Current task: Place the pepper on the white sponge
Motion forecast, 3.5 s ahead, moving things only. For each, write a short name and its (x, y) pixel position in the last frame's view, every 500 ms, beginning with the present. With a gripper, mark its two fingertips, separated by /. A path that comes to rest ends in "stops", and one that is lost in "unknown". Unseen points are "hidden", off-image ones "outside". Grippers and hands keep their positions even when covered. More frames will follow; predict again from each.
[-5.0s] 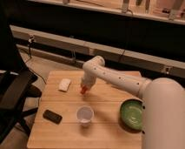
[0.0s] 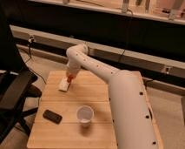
robot's right gripper: (72, 79)/(71, 78) (71, 79)/(70, 78) (71, 79)/(70, 78) (71, 79)/(70, 78) (70, 79)/(69, 78) (70, 79)/(69, 78) (70, 78)/(69, 78) (70, 81)/(67, 80)

